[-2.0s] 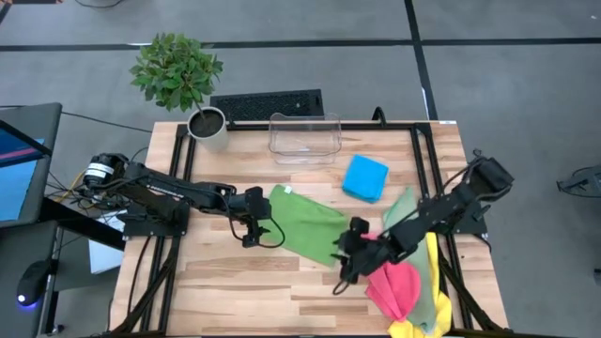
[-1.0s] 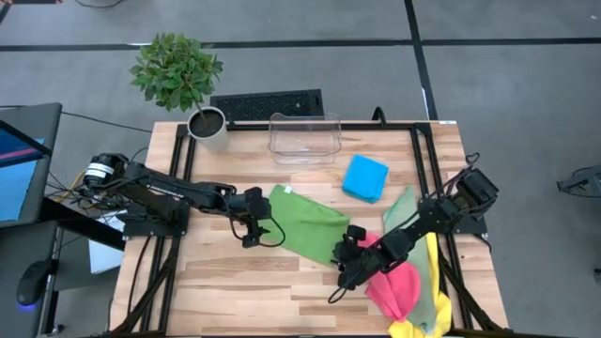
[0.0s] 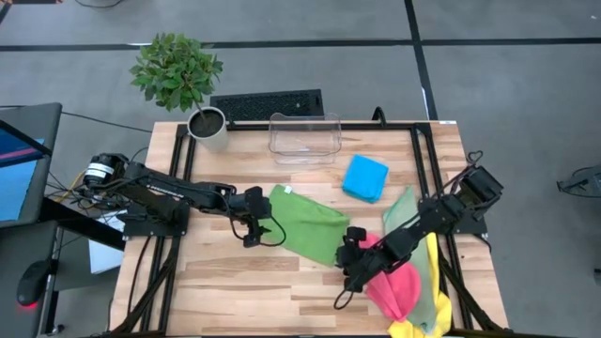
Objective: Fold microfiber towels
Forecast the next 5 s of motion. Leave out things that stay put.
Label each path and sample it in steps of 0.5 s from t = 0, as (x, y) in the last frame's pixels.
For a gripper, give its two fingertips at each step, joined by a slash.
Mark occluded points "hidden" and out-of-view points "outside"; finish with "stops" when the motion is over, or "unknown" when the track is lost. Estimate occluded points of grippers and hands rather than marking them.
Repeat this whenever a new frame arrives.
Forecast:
green microfiber towel: (303, 226) (303, 226) (303, 226) (303, 226) (304, 227) (304, 228) (304, 228) (306, 237) (306, 239) stops
robot's left gripper: (271, 217)/(270, 231) (271, 217)/(270, 231) (271, 217)/(270, 231) (271, 217)/(271, 231) (272, 215)/(271, 229) (272, 215)/(272, 229) (272, 215)/(272, 229) (275, 215)/(275, 229) (301, 218)/(298, 232) (308, 221)/(304, 233) (307, 219)/(304, 231)
robot's right gripper: (335, 265)/(336, 254) (334, 262)/(335, 251) (335, 258)/(335, 257) (335, 265)/(335, 257) (334, 265)/(333, 253) (333, 265)/(332, 255) (332, 262)/(332, 261) (328, 278)/(328, 275) (327, 282)/(326, 272) (324, 285)/(323, 277) (336, 303)/(334, 295)

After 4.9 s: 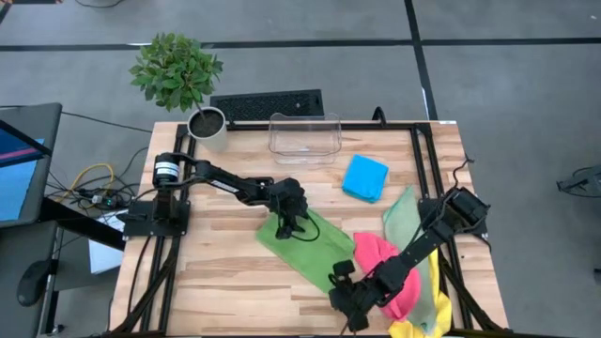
robot's left gripper: (307, 219)/(304, 231) (308, 215)/(305, 228) (305, 227)/(302, 239) (305, 226)/(302, 238) (300, 222)/(297, 234) (301, 228)/(297, 241) (292, 242)/(289, 255) (290, 245)/(287, 259) (295, 246)/(292, 262) (294, 243)/(293, 259) (297, 251)/(295, 265)
robot's right gripper: (335, 305)/(333, 297) (330, 257)/(330, 250) (335, 248)/(336, 241) (333, 239)/(335, 233) (338, 239)/(340, 233) (325, 237)/(327, 230) (323, 277)/(322, 269) (322, 288)/(321, 280) (327, 295)/(325, 284) (324, 296)/(322, 283) (325, 288)/(325, 287)

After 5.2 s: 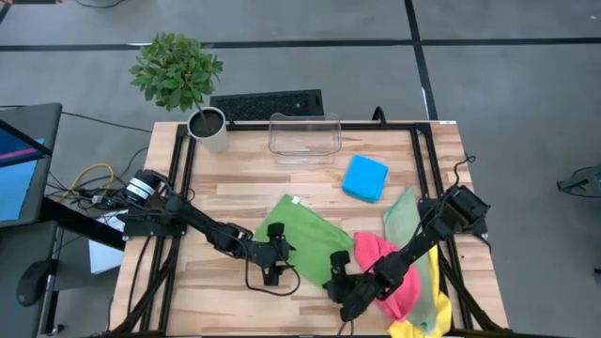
green microfiber towel: (304, 241) (301, 239) (295, 235) (287, 233) (285, 232) (282, 231) (280, 230) stops
robot's left gripper: (296, 250)/(294, 265) (294, 250)/(293, 264) (277, 237)/(277, 251) (267, 234)/(269, 248) (267, 232)/(268, 246) (258, 223)/(260, 237) (248, 218)/(251, 232) (246, 219)/(249, 232) (248, 219)/(250, 233) (247, 219)/(249, 232) (241, 213)/(244, 226)
robot's right gripper: (322, 285)/(322, 284) (302, 266)/(301, 265) (288, 254)/(288, 253) (281, 256)/(281, 254) (265, 263)/(265, 262) (261, 254)/(260, 253) (253, 249)/(253, 248) (251, 242)/(251, 241) stops

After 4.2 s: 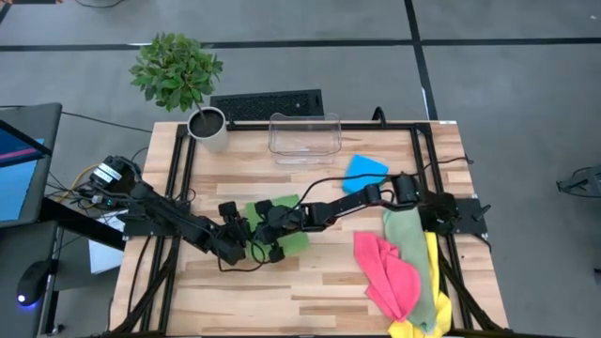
robot's left gripper: (248, 219)/(250, 233) (242, 215)/(245, 228) (242, 216)/(246, 230) (250, 227)/(253, 240) (253, 231)/(257, 244) (254, 231)/(257, 245) (254, 231)/(257, 245) (254, 225)/(260, 239) (254, 234)/(259, 247) stops
robot's right gripper: (248, 239)/(248, 238) (248, 240)/(248, 239) (251, 236)/(250, 234) (251, 235)/(250, 230) (267, 228)/(265, 216) (293, 241)/(292, 232) (298, 236)/(298, 229) (296, 237)/(296, 230) (296, 237)/(295, 230) (285, 236)/(284, 229) (284, 254)/(284, 247)

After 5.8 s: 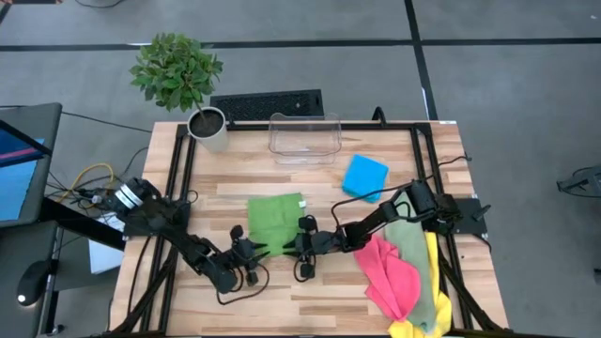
robot's left gripper: (268, 246)/(270, 252) (267, 250)/(268, 250) (267, 250)/(267, 250) (267, 244)/(267, 244) (265, 243)/(265, 243) (265, 243)/(265, 243) (264, 242)/(264, 242) (260, 234)/(260, 234) (260, 237)/(260, 237) (260, 233)/(260, 233) (255, 207)/(255, 208)
robot's right gripper: (284, 254)/(284, 247) (282, 255)/(281, 248) (285, 250)/(285, 250) (287, 254)/(287, 254) (288, 255)/(288, 254) (281, 243)/(281, 243) (283, 242)/(283, 242) (283, 242)/(283, 242) (280, 233)/(280, 232) (283, 232)/(283, 231) (290, 212)/(291, 207)

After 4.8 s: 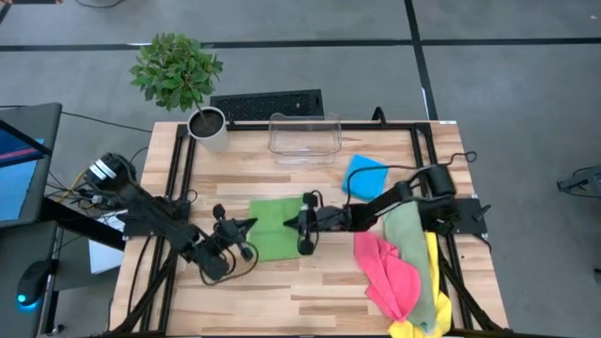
green microfiber towel: (279, 229) (279, 229) (279, 229) (278, 227) (278, 225) (281, 231) (284, 240) (286, 252) (288, 262) (288, 267) (287, 268)
robot's left gripper: (258, 218)/(258, 218) (254, 196)/(260, 202) (250, 195)/(255, 201) (251, 199)/(256, 205) (252, 201)/(253, 202) (262, 204)/(263, 204) (266, 216)/(266, 216) (267, 232)/(267, 232) (265, 246)/(265, 246) stops
robot's right gripper: (283, 224)/(283, 221) (292, 212)/(295, 200) (293, 211)/(296, 200) (294, 209)/(296, 198) (296, 204)/(297, 201) (297, 207)/(297, 206) (298, 219)/(299, 218) (302, 244)/(302, 243) (304, 265)/(304, 263) (303, 276)/(303, 274) (304, 288)/(303, 284)

